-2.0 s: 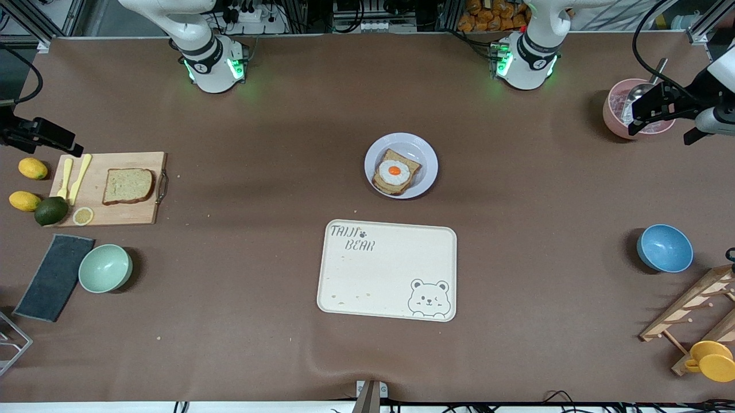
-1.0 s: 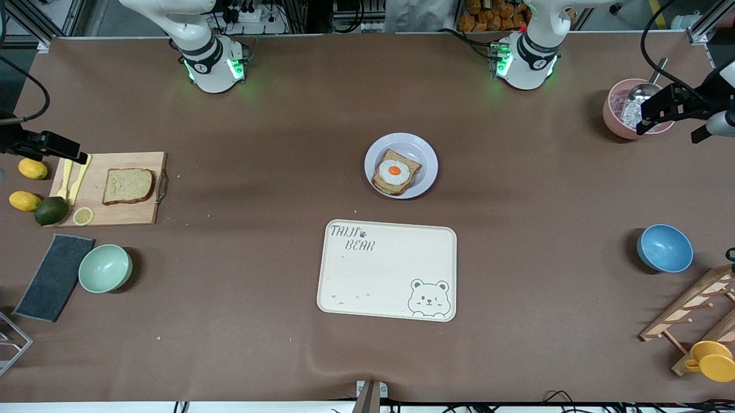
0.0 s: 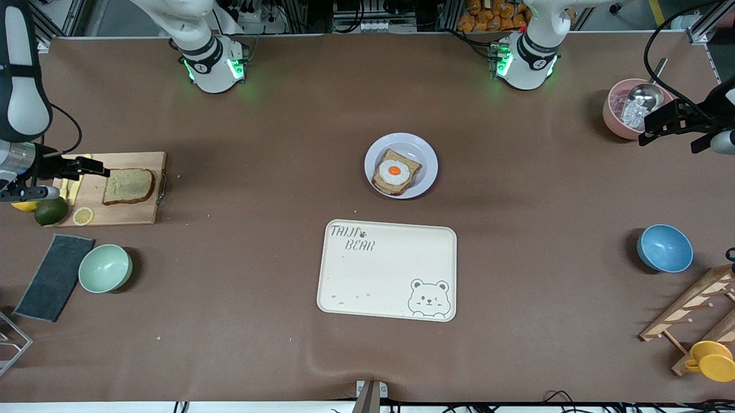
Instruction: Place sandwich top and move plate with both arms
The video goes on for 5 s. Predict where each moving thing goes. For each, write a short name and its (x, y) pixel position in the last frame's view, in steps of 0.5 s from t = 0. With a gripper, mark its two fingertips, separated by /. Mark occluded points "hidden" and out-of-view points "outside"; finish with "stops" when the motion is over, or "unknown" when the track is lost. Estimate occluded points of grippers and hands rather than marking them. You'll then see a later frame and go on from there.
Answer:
plain bread slice: (129, 186) (129, 186) (129, 186) (129, 188) (130, 191) (131, 194) (187, 193) (248, 192) (313, 188) (368, 176) (390, 168)
robot's right gripper: (78, 177)/(107, 174) (86, 185)/(108, 181) (95, 186)/(113, 184) (109, 186)/(115, 186) (108, 186)/(111, 186) (106, 193)/(108, 193) (148, 202)/(149, 201) (223, 196)/(225, 195) (291, 188)/(293, 188) (354, 171)/(356, 171) (373, 163)/(375, 162)

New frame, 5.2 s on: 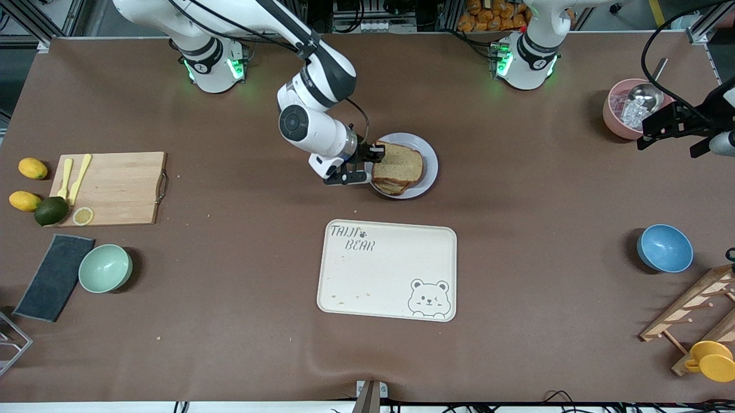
robot's right gripper: (377, 160)/(379, 160) (378, 161)/(380, 161) (370, 163)/(389, 164) (338, 176)/(365, 179) (246, 192)/(277, 198) (165, 203)/(197, 206) (116, 180)/(153, 184) (85, 161)/(125, 166) (54, 157)/(99, 161) (34, 152)/(82, 155) (33, 150)/(81, 153)

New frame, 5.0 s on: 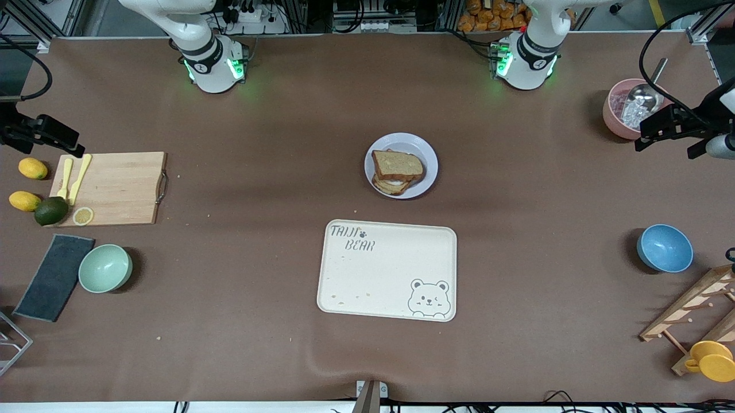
robot's left gripper: (638, 147)/(686, 154) (639, 148)/(687, 154) (635, 152)/(683, 159) (591, 175)/(629, 182) (537, 185)/(565, 194) (495, 185)/(517, 195) (460, 177)/(478, 187) (441, 172)/(455, 182) (429, 165)/(443, 176) (426, 164)/(438, 175) (425, 163)/(434, 171)

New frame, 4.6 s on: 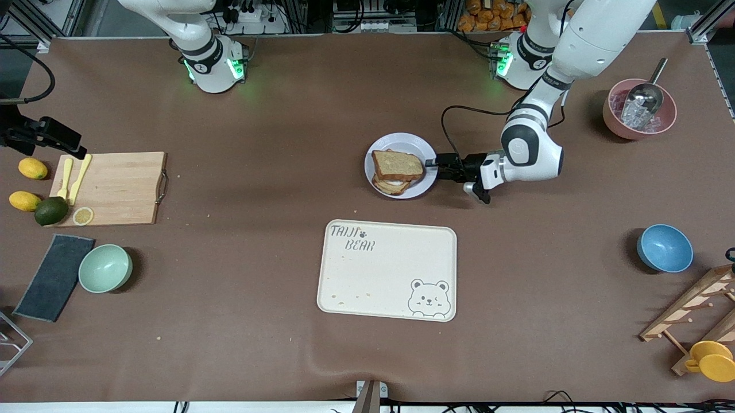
plain bread slice: (397, 165) (397, 165) (396, 165) (399, 170) (407, 180) (413, 195) (407, 223) (402, 250) (397, 270) stops
white round plate: (401, 165) (401, 165) (400, 165) (405, 168) (413, 177) (417, 192) (411, 220) (406, 248) (402, 269) stops
toast with fried egg: (396, 172) (396, 172) (396, 172) (399, 176) (407, 186) (413, 202) (409, 231) (406, 260) (403, 282) stops
robot's left gripper: (426, 164)/(438, 175) (426, 163)/(432, 169) (427, 164)/(428, 165) (432, 166)/(433, 167) (440, 174)/(440, 174) (450, 185)/(450, 185) (450, 215)/(450, 216) (430, 240)/(430, 240) (426, 250)/(426, 250) (425, 250)/(426, 252) (430, 251)/(435, 257)

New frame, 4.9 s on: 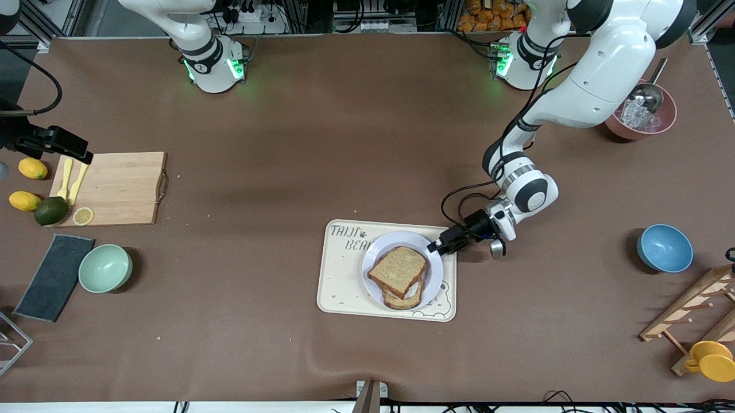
robot's left gripper: (428, 250)/(432, 256) (437, 255)/(444, 259) (449, 257)/(462, 261) (480, 264)/(498, 270) (506, 266)/(528, 274) (526, 264)/(552, 274) (534, 253)/(562, 264) (558, 231)/(593, 242) (587, 202)/(628, 211) (609, 158)/(656, 165) (620, 138)/(668, 150)

